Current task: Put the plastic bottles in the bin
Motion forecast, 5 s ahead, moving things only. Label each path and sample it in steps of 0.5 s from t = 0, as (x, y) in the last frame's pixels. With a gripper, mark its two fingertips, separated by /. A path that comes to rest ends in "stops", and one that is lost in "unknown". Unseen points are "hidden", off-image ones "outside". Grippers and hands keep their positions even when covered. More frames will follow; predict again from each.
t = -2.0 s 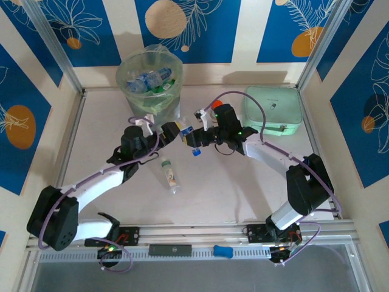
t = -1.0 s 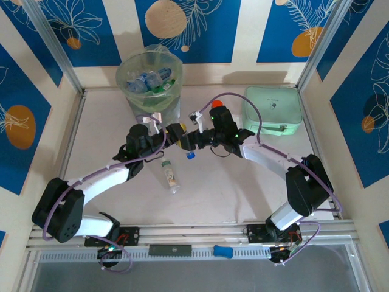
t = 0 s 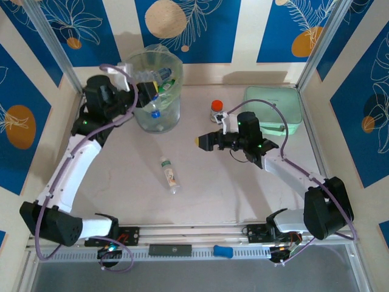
clear bottle with blue label and cap: (149, 92) (132, 68) (143, 78) (147, 81) stops
clear bottle with green and white label: (170, 175) (170, 175) (170, 175) (170, 175) (170, 175) (170, 175) (172, 174) (174, 173) (181, 165) (193, 154) (206, 147)
robot's left gripper: (145, 84)/(155, 84) (130, 59)/(140, 59) (132, 61)/(142, 60) (128, 64)/(147, 62) (123, 80)/(142, 76) (123, 133)/(140, 126) (128, 157)/(142, 146) (129, 159)/(142, 148) (130, 159)/(143, 148) (150, 158)/(164, 151) (179, 152)/(194, 152)
robot's right gripper: (196, 140)/(207, 136) (202, 139)/(216, 134) (208, 139)/(222, 136) (208, 140)/(223, 137) (206, 141)/(220, 139) (177, 154)/(195, 152) (163, 169)/(181, 165) (168, 173)/(181, 169) (171, 171)/(182, 168) (188, 148)/(198, 150) (203, 140)/(212, 144)

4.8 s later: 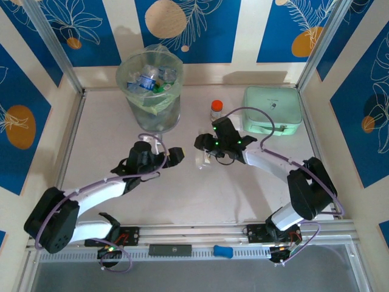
clear bottle with green and white label: (204, 149) (209, 143) (207, 141) (206, 140) (187, 135) (154, 80) (137, 57) (136, 65) stops
robot's left gripper: (168, 155)/(183, 151) (190, 149)/(205, 153) (197, 152)/(211, 156) (200, 152)/(209, 155) (182, 145)/(192, 146) (153, 93)/(164, 94) (134, 68)/(144, 69) (131, 79)/(141, 79) (124, 76)/(142, 77) (110, 75)/(131, 73) (110, 118)/(129, 112)
robot's right gripper: (198, 144)/(208, 148) (204, 137)/(212, 143) (200, 136)/(208, 141) (198, 135)/(209, 142) (213, 127)/(226, 137) (216, 132)/(231, 142) (220, 134)/(236, 143) (226, 135)/(242, 145) stops

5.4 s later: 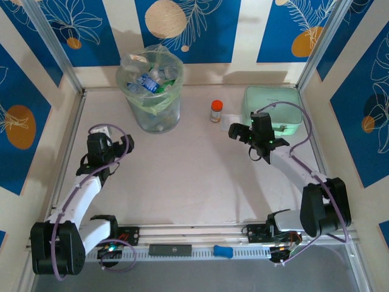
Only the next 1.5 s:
robot's left gripper: (108, 145)/(127, 138) (105, 148)/(126, 143) (113, 140)/(135, 140) (114, 139)/(136, 140)
robot's right gripper: (235, 129)/(255, 134) (244, 137)/(264, 138) (245, 136)/(266, 136) (251, 135)/(271, 136)

